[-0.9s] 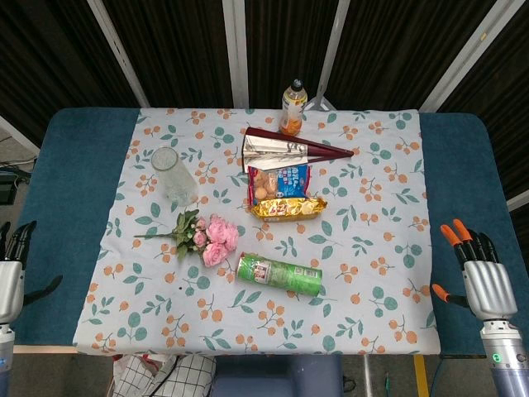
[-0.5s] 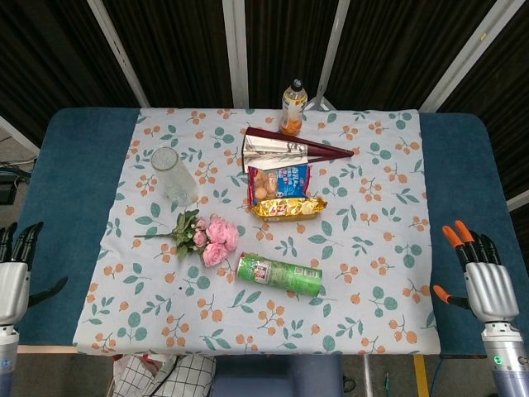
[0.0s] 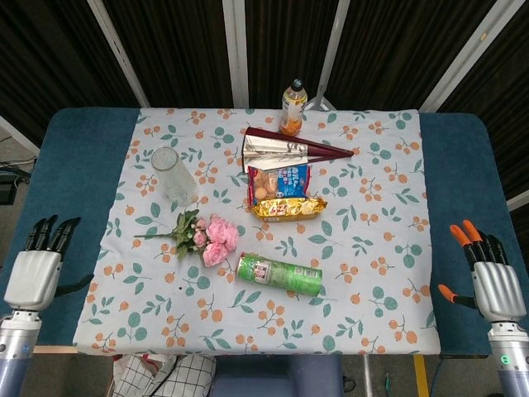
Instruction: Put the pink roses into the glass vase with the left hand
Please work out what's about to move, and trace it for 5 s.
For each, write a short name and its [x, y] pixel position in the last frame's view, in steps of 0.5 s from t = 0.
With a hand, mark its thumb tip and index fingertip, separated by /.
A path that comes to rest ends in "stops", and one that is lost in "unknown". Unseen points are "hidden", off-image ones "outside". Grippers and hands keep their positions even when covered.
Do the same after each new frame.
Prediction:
pink rose bouquet: [201, 237] [201, 237] [201, 237] [200, 238] [201, 239] [223, 232] [180, 167] [166, 131] [169, 127] [169, 144] [164, 159]
left robot hand: [92, 276]/[79, 218] [148, 267]/[147, 212] [186, 260]/[191, 209] [201, 254]/[208, 215] [208, 246]/[211, 218] [225, 242]/[229, 205] [176, 183]/[183, 132] [160, 150]/[167, 94] [164, 146]/[169, 94] [162, 162]/[167, 105] [149, 183]/[149, 118]
right robot hand: [440, 286]/[451, 227] [440, 285]/[453, 226] [444, 285]/[458, 225] [446, 285]/[461, 225] [447, 285]/[463, 226] [449, 285]/[468, 225] [453, 282]/[473, 224] [457, 280]/[480, 222] [460, 278]/[485, 222] stops

